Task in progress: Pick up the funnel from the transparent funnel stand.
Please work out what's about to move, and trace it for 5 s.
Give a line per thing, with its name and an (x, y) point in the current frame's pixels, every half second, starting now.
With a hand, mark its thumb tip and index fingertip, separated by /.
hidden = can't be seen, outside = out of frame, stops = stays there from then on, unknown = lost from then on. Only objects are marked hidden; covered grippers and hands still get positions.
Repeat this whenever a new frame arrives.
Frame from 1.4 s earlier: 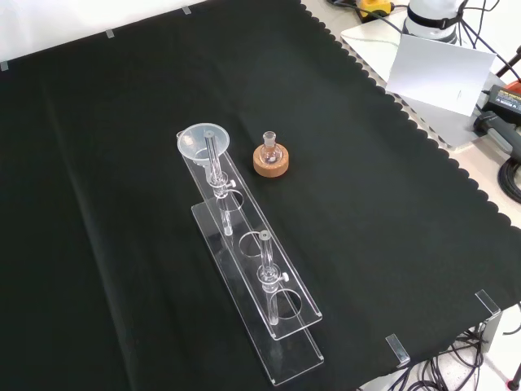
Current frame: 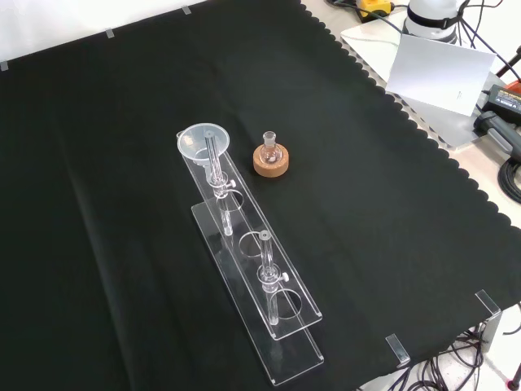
translucent plastic funnel: (204, 147) (204, 147) (204, 147) (204, 147) (204, 147) (204, 147) (204, 147) (204, 147) (203, 147) (200, 143) (198, 135)
five-fingered robot hand: outside (305, 20)/(208, 0) (287, 63)/(190, 47) (271, 99)/(178, 86) (255, 126)/(165, 113) (239, 155)/(150, 145) (238, 165)/(151, 154) (235, 166)/(152, 157) (230, 166)/(152, 158) (227, 161)/(154, 154) (225, 153)/(155, 144)

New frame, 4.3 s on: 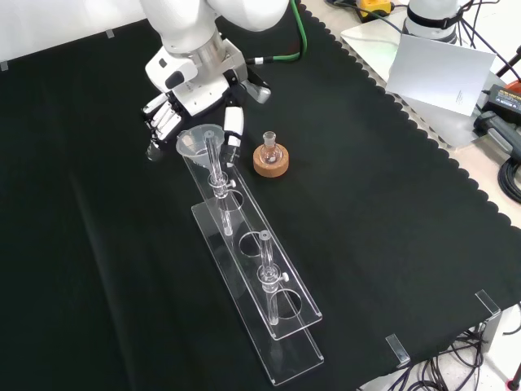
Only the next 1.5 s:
translucent plastic funnel: (201, 147) (199, 138) (197, 130) (195, 121)
five-fingered robot hand: (228, 165)/(154, 157) (225, 156)/(155, 148) (223, 148)/(155, 139) (221, 140)/(156, 129)

